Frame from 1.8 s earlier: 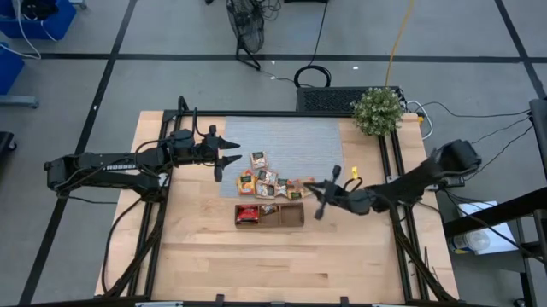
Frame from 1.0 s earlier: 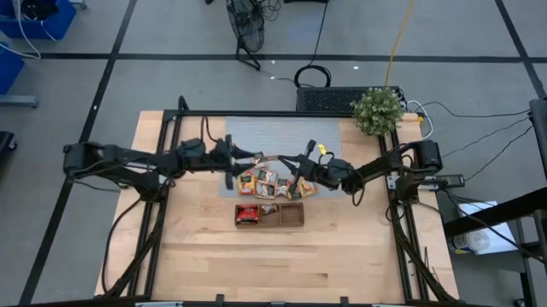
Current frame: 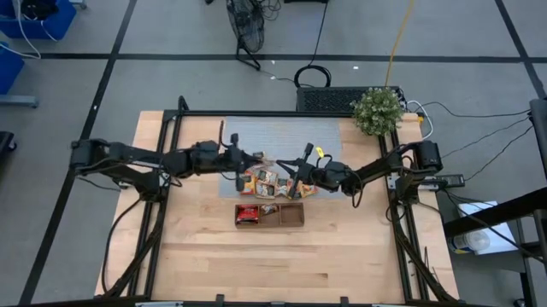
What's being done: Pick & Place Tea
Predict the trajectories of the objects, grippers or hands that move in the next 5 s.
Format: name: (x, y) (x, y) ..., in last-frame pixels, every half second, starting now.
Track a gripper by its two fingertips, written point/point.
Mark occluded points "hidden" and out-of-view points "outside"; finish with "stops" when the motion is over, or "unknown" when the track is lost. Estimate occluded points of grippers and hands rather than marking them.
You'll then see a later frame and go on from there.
beige tea packet: (267, 161) hidden hidden hidden hidden hidden hidden hidden (263, 209) stops
robot's left gripper: (263, 159)/(263, 160) (261, 192)/(261, 192) (274, 214)/(274, 215) (271, 210)/(271, 210) (266, 211)/(266, 212) (267, 209)/(267, 209) (266, 207)/(267, 209) (267, 200)/(267, 209) (259, 168)/(261, 176) (262, 157)/(263, 165) (261, 163)/(261, 170)
robot's right gripper: (276, 160)/(276, 160) (292, 149)/(292, 148) (309, 151)/(309, 150) (310, 156)/(310, 155) (310, 156)/(310, 155) (310, 157)/(310, 156) (309, 157)/(310, 156) (309, 157)/(310, 156) (309, 159)/(310, 158) (311, 155)/(311, 155) (315, 151)/(315, 150)

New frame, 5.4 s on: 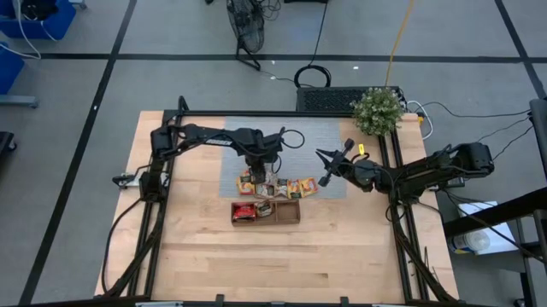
beige tea packet: hidden hidden hidden hidden hidden (273, 182) (267, 206) (264, 212) stops
robot's left gripper: (258, 164)/(258, 171) (257, 157)/(257, 157) (276, 160)/(276, 160) (276, 161)/(276, 161) (277, 164)/(277, 165) (277, 189)/(274, 197) (252, 165)/(252, 174) (248, 171)/(247, 180) stops
robot's right gripper: (315, 151)/(315, 150) (313, 152)/(313, 151) (298, 158)/(299, 154) (283, 161)/(283, 154) (283, 160)/(283, 160) (282, 169)/(282, 169) (278, 212)/(278, 212) (262, 210)/(262, 210) (263, 210)/(263, 210) (265, 209)/(265, 198) (265, 218)/(265, 218)

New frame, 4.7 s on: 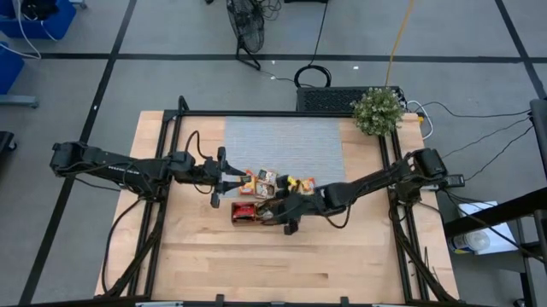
robot's right gripper: (267, 208)/(266, 201) (265, 218)/(265, 218) (267, 213)/(267, 213) (270, 213)/(270, 213) (266, 213)/(266, 213) (261, 212)/(261, 212) (257, 210)/(257, 210) (278, 175)/(278, 175) (279, 169)/(280, 162) (273, 183)/(271, 171) (273, 177)/(272, 172)

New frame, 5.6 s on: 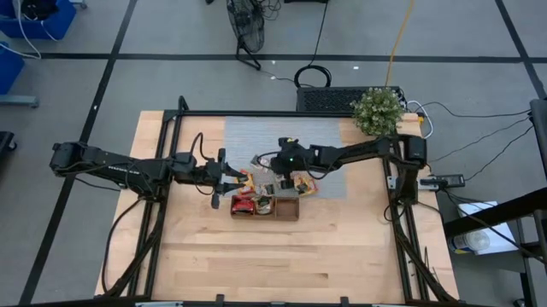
beige tea packet: (261, 161) (269, 157) (273, 154) (276, 151) (277, 149) (275, 147) (269, 176) (265, 204) stops
robot's left gripper: (248, 177)/(247, 185) (248, 173)/(247, 182) (250, 147)/(252, 153) (268, 142)/(272, 146) (270, 145)/(274, 149) (270, 144)/(270, 144) (262, 198)/(262, 198) (266, 208)/(266, 208) (265, 203)/(265, 203) (267, 198)/(267, 204) (267, 184)/(267, 196)
robot's right gripper: (270, 163)/(270, 163) (278, 156)/(278, 156) (284, 152)/(284, 152) (285, 149)/(285, 149) (285, 149)/(285, 149) (286, 150)/(286, 150) (293, 144)/(294, 143) (293, 144)/(294, 143) (293, 144)/(294, 143) (293, 144)/(294, 143) (282, 172)/(282, 170)

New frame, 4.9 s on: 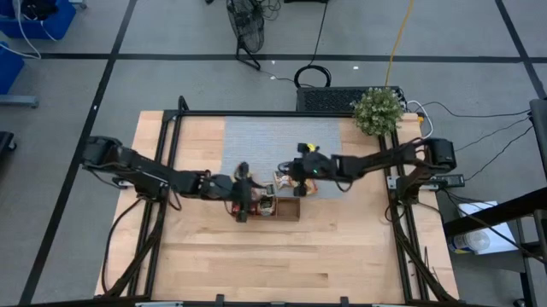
beige tea packet: (281, 178) (281, 178) (281, 177) (280, 177) (276, 164) (268, 155) (265, 155) (265, 155) (263, 164) (260, 202) (262, 205)
orange tea packet: (296, 180) hidden hidden hidden (306, 157) stops
robot's left gripper: (268, 189)/(268, 201) (259, 170)/(260, 182) (258, 167)/(260, 179) (258, 167)/(259, 179) (258, 167)/(260, 178) (254, 150)/(259, 157) (256, 150)/(261, 157) (263, 156)/(263, 156) (260, 158)/(260, 158) (259, 208)/(259, 208) (262, 209)/(262, 209)
robot's right gripper: (282, 169)/(283, 166) (281, 185)/(280, 174) (288, 182)/(287, 171) (289, 182)/(288, 177) (288, 168)/(288, 168) (272, 156)/(272, 156) (269, 157)/(269, 157) (268, 159)/(268, 159) (275, 154)/(276, 154) (283, 152)/(283, 152) (282, 153)/(282, 152)

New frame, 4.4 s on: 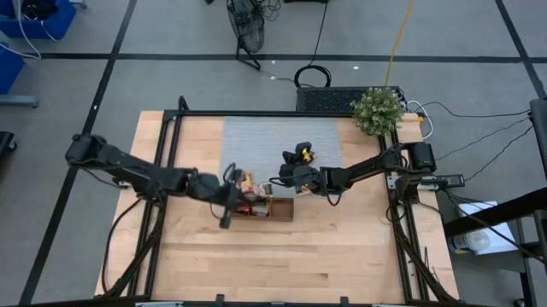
robot's left gripper: (257, 203)/(257, 203) (262, 209)/(262, 209) (261, 208)/(261, 208) (258, 208)/(258, 208) (256, 207)/(256, 207) (258, 211)/(258, 211) (259, 206)/(259, 213) (248, 182)/(248, 194) (230, 139)/(234, 149) (236, 145)/(238, 154) (245, 163)/(245, 166)
robot's right gripper: (283, 152)/(283, 152) (282, 153)/(283, 152) (282, 154)/(282, 153) (282, 154)/(282, 153) (282, 154)/(282, 153) (282, 154)/(282, 153) (282, 154)/(282, 153) (278, 159)/(278, 158) (296, 127)/(297, 126) (301, 120)/(301, 119) (301, 122)/(301, 121)

